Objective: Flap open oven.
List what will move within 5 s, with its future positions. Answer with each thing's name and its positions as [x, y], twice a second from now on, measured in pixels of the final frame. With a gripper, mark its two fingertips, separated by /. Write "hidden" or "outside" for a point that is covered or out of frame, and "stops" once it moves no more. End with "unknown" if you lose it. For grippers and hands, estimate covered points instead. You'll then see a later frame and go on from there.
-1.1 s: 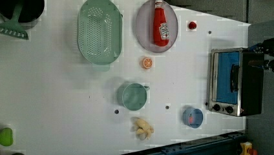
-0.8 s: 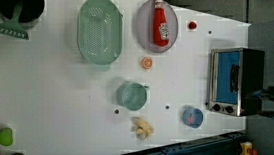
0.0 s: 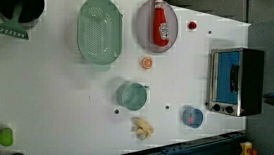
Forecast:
blue oven door with black handle: [227, 77] [227, 77] [227, 77] [227, 77] [227, 77] [227, 77] [226, 77] [223, 77] [217, 77] [209, 77] [204, 77]
robot gripper: [262, 97]/[263, 101] [245, 98]/[248, 100] [250, 84]/[252, 86] [245, 79]/[246, 82] [240, 79]/[241, 81] [235, 79]/[236, 81] [230, 77]/[231, 79] [222, 75]/[223, 78] [211, 75]/[212, 77] [196, 77]/[197, 79] [190, 77]/[190, 79]

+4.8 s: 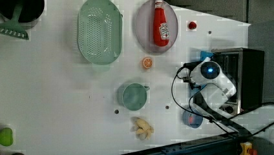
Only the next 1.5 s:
robot gripper: [190, 77]/[191, 80] [189, 76]/[190, 79] [195, 67]/[197, 70] [200, 60]/[203, 63]

